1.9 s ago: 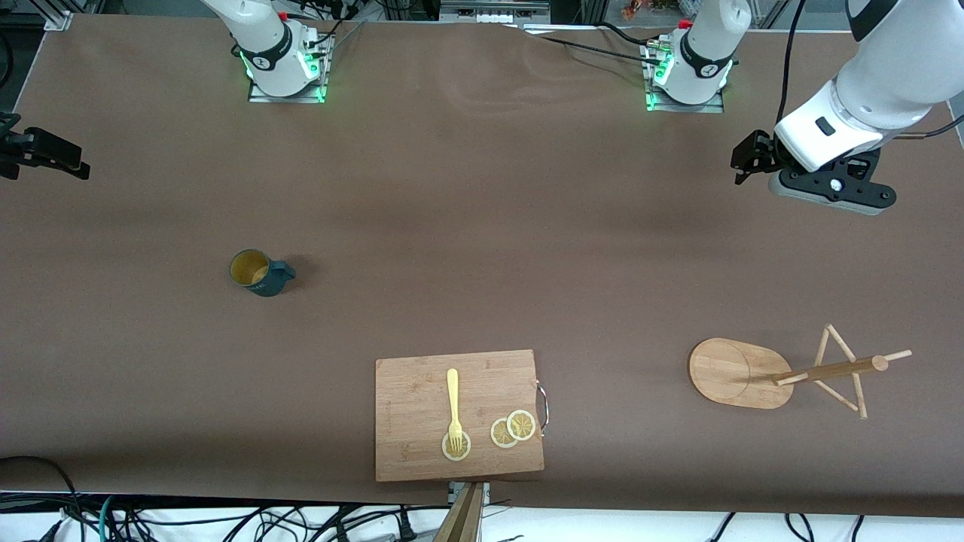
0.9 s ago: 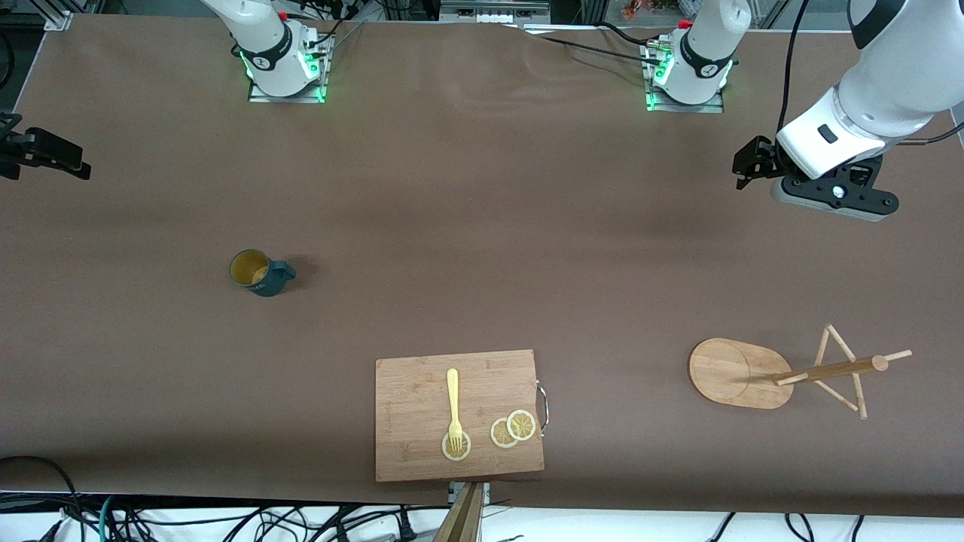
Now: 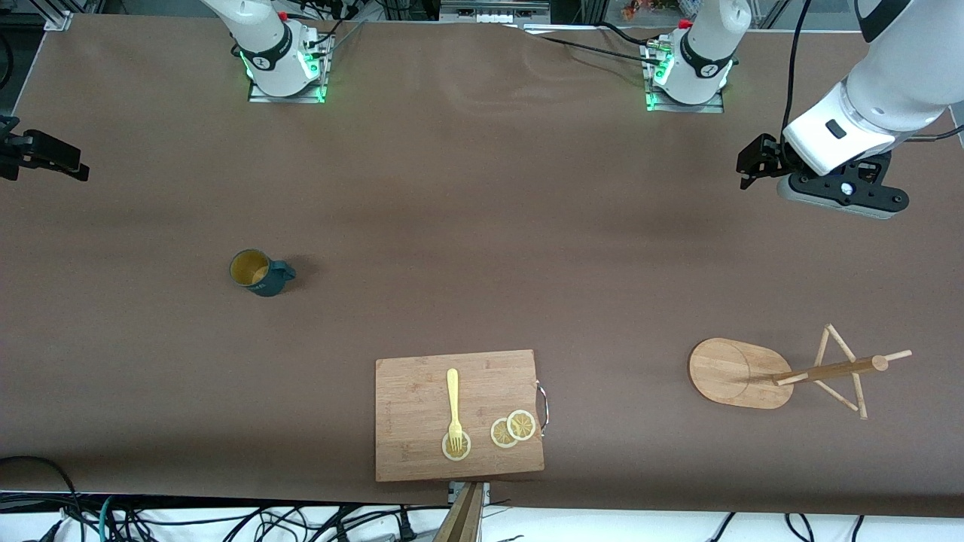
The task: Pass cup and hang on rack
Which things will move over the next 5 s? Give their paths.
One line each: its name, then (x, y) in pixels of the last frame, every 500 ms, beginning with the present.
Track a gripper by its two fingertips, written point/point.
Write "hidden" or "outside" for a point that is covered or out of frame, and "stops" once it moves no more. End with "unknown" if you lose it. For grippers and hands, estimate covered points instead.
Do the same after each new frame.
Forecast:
teal mug with yellow interior: (261, 273) (261, 273) (261, 273) (261, 273) (261, 273) (261, 273) (268, 278) (326, 289) (419, 279) (500, 255) (542, 227)
robot's right gripper: (18, 173)/(83, 174) (40, 191)/(101, 192) (111, 250)/(163, 249) (180, 277)/(225, 279) (203, 275)/(244, 277) (213, 273)/(249, 275) (239, 276)/(243, 276) (288, 292)/(290, 292) (395, 277)/(397, 278) (480, 250)/(481, 251) (521, 225)/(523, 225)

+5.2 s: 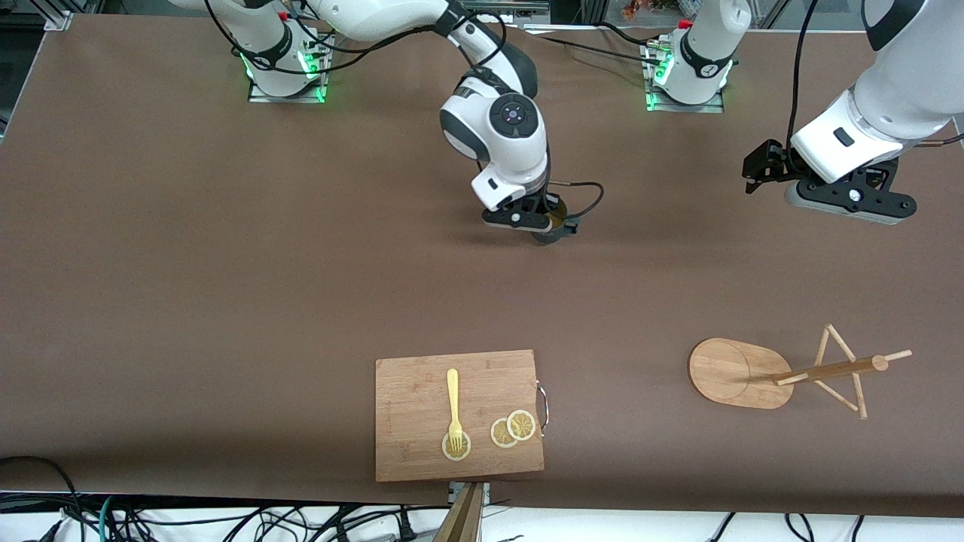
robot's left gripper: (750, 187)/(810, 199) (750, 186)/(810, 199) (750, 185)/(810, 197) (743, 181)/(801, 194) (726, 161)/(780, 175) (709, 157)/(755, 181) (692, 175)/(722, 208) (675, 180)/(690, 217) (640, 185)/(643, 226) (608, 203)/(611, 240) (578, 200)/(582, 237)
robot's right gripper: (529, 217)/(530, 217) (532, 209)/(535, 209) (518, 209)/(550, 211) (450, 230)/(498, 229) (290, 265)/(345, 260) (143, 262)/(201, 261) (42, 191)/(106, 200) (15, 166)/(83, 173) (9, 152)/(78, 155) stops

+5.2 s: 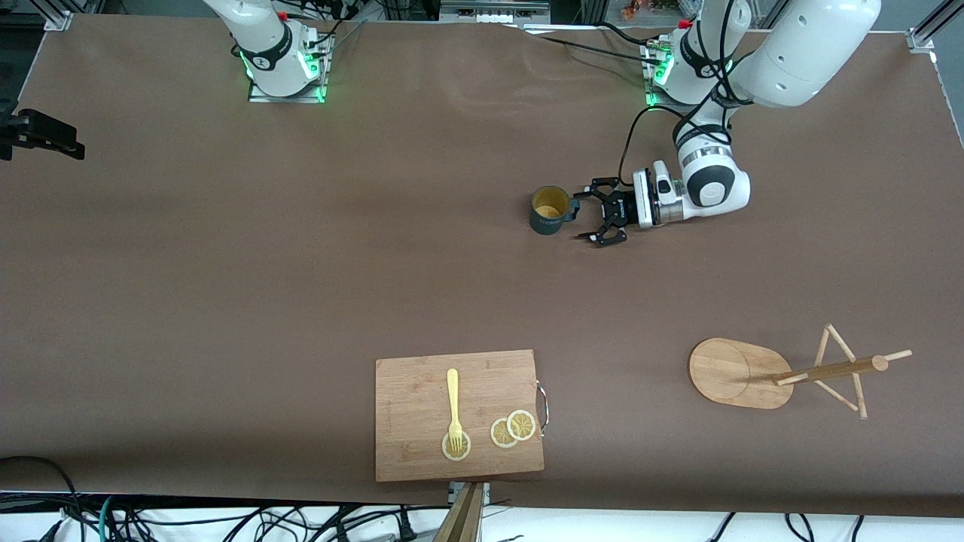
teal mug with yellow interior: (553, 209) (553, 209) (557, 216) (561, 222) (614, 232) (699, 229) (750, 245) (784, 272) (815, 298) (821, 313) (826, 327)
robot's left gripper: (574, 200)/(579, 236) (562, 198)/(566, 229) (559, 210)/(560, 218) (563, 217)/(565, 226) (623, 225)/(625, 234) (714, 211)/(713, 220) (764, 217)/(759, 224) (798, 257)/(791, 261) (830, 276)/(820, 278) (835, 292)/(825, 292) (843, 304)/(832, 304)

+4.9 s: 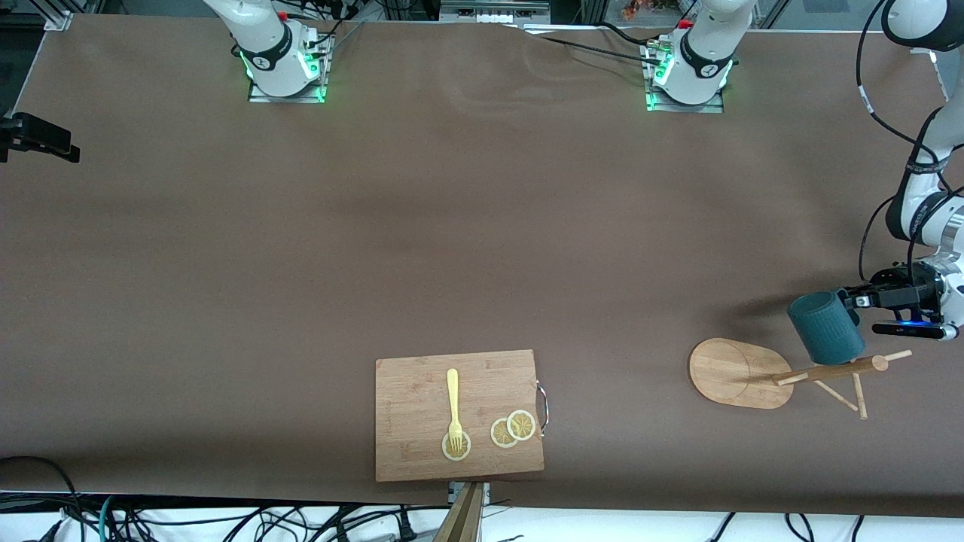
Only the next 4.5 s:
robot's left gripper: (842, 304)/(831, 303) (843, 307)/(832, 306) (846, 309)/(825, 308) (859, 299)/(822, 296) (849, 267)/(841, 267) (826, 259)/(858, 262) (766, 258)/(823, 259) (767, 251)/(829, 255) (783, 248)/(842, 251) unknown

